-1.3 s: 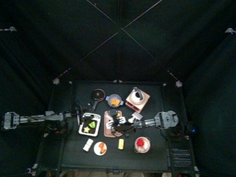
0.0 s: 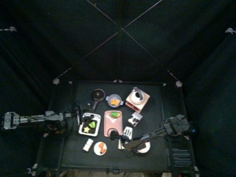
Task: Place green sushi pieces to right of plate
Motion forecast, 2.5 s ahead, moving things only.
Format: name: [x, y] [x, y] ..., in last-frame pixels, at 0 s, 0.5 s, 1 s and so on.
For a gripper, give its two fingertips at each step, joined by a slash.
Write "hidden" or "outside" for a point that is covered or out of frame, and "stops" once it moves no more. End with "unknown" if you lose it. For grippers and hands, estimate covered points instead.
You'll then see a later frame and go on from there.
right gripper: [118, 141]/[122, 132] [123, 144]/[124, 135] [124, 145]/[124, 135] [123, 146]/[124, 136] stops

